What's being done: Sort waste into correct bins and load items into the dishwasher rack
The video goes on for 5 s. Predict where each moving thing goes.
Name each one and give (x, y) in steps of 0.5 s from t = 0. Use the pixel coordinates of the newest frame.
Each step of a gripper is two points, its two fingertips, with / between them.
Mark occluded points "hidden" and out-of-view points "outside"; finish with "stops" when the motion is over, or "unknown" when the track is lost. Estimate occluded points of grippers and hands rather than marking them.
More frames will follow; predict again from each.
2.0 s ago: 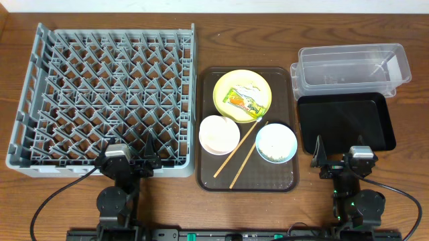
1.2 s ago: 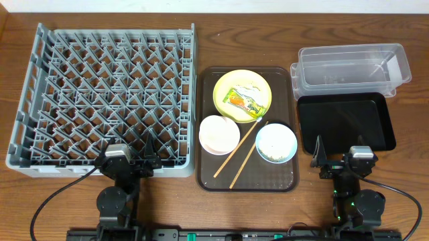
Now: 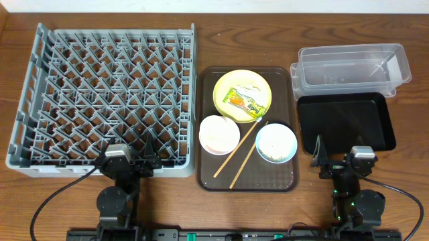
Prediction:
yellow-green snack wrapper: (244, 103) (244, 103) (244, 103) (244, 103) (244, 103) (245, 104) (264, 95) (310, 69) (330, 62) (321, 75) (322, 75)
crumpled white napkin: (249, 94) (249, 94) (249, 94) (249, 94) (249, 94) (248, 95) (247, 95) hidden hidden (337, 81) hidden
robot's right gripper: (320, 137)/(356, 138) (317, 131)/(353, 131) (305, 108)/(339, 101) (273, 91)/(299, 77) (247, 97)/(269, 85) (244, 108)/(258, 103) (255, 93)/(255, 93) (331, 47)/(331, 47) (340, 57)/(353, 66) (329, 64)/(353, 72) (278, 109)/(299, 107)

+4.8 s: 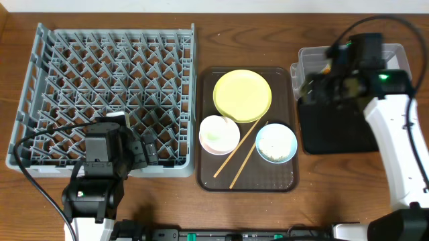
light blue bowl: (276, 143) (276, 143) (276, 143) (277, 142) (294, 127) (315, 120) (329, 121) (339, 118) (352, 121) (355, 118) (347, 108)
rice food scraps: (276, 149) (276, 149) hidden hidden hidden hidden (333, 134) (339, 137) (344, 139) (349, 138) (350, 133)
robot's right gripper: (303, 88)/(327, 91) (258, 139)/(274, 134) (252, 155)/(261, 152) (260, 150)/(260, 150) (275, 119)/(275, 119) (314, 111)/(314, 111) (327, 110)/(327, 110) (348, 110)/(348, 110) (365, 112)/(365, 112) (369, 109)/(369, 109) (354, 97)/(354, 97)

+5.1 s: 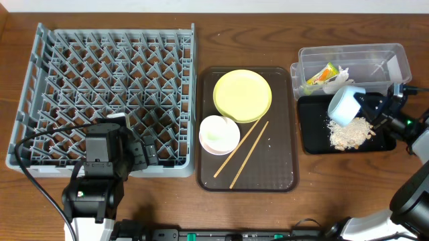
light blue bowl: (346, 105) (348, 104) (309, 90) (274, 84) (245, 90) (247, 92) (249, 96) stops
white cup: (217, 131) (217, 131) (217, 131) (217, 131) (217, 131) (217, 131) (217, 131) (217, 131) (224, 130) (231, 117) (227, 118)
robot's left gripper: (119, 144)/(154, 140) (119, 144)/(154, 140) (119, 144)/(154, 140) (119, 144)/(154, 140) (119, 144)/(154, 140) (119, 144)/(154, 140) (119, 144)/(154, 140) (119, 144)/(154, 140) (120, 144)/(156, 140) (159, 125)/(187, 129) (201, 116)/(209, 122)
robot's right gripper: (355, 95)/(355, 95) (358, 95)/(358, 95) (323, 87)/(323, 87) (256, 79)/(256, 79) (231, 99)/(231, 99) (230, 107)/(241, 101) (226, 109)/(238, 100) (221, 130)/(231, 125) (227, 130)/(227, 130) (253, 100)/(253, 100) (230, 111)/(230, 111)

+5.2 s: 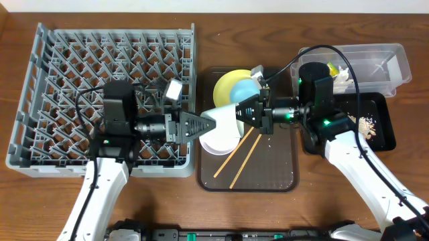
white cup: (223, 122) (224, 124) (225, 124) (223, 116) (176, 110) (138, 121) (129, 129) (131, 131) (131, 131) hidden hidden
robot's left gripper: (212, 122)/(215, 129) (231, 128)/(232, 135) (232, 128)/(233, 134) (227, 119)/(230, 126) (177, 114)/(190, 112) (119, 130)/(140, 122) (123, 138)/(143, 130) (121, 140)/(147, 130) (125, 132)/(154, 123) (179, 117)/(210, 123) (227, 132)/(253, 147)
robot's right gripper: (227, 112)/(227, 112) (226, 113)/(226, 113) (226, 113)/(226, 113) (235, 110)/(236, 108) (262, 109)/(263, 108) (285, 126)/(287, 126) (287, 128)/(292, 127) (278, 130)/(301, 126) (280, 129)/(300, 126) (303, 128)/(330, 130) (307, 130)/(335, 132)

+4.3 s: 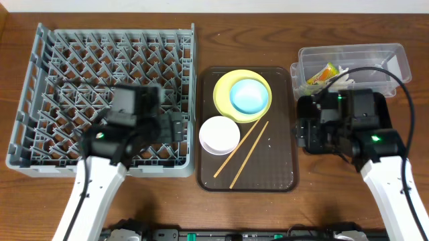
pale pink bowl: (219, 135) (219, 135) (219, 135) (219, 135) hidden (166, 70) (170, 29) (175, 45) (160, 49) (159, 64) (158, 72)
robot's left gripper: (155, 124)/(186, 124) (215, 125)/(243, 138) (231, 139)/(247, 149) (236, 146)/(237, 146) (234, 121)/(235, 121) (179, 67)/(180, 67) (172, 28)/(172, 28) (175, 39)/(175, 39) (160, 41)/(160, 41) (152, 57)/(152, 52) (146, 68)/(150, 56)
robot's right gripper: (292, 129)/(315, 128) (307, 129)/(335, 132) (307, 130)/(335, 133) stops

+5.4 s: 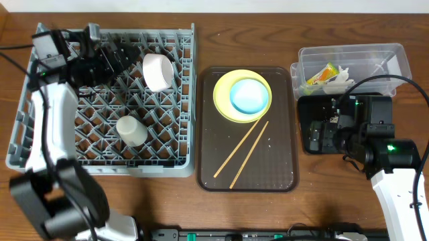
light blue bowl: (249, 96) (249, 96) (249, 96) (249, 96) (244, 98) (218, 91) (188, 90) (164, 95) (156, 103) (154, 109) (153, 111)
robot's left gripper: (126, 60)/(140, 50) (175, 70)/(205, 72) (239, 91)/(262, 108) (246, 104)/(263, 119) (254, 113)/(254, 114) (248, 100)/(249, 100) (194, 86)/(195, 86) (161, 81)/(161, 81) (150, 82)/(150, 82) (139, 101)/(143, 86) (127, 83)/(143, 73)
robot's right gripper: (308, 132)/(338, 135) (307, 134)/(338, 137) (315, 143)/(346, 149) (317, 143)/(349, 150) stops

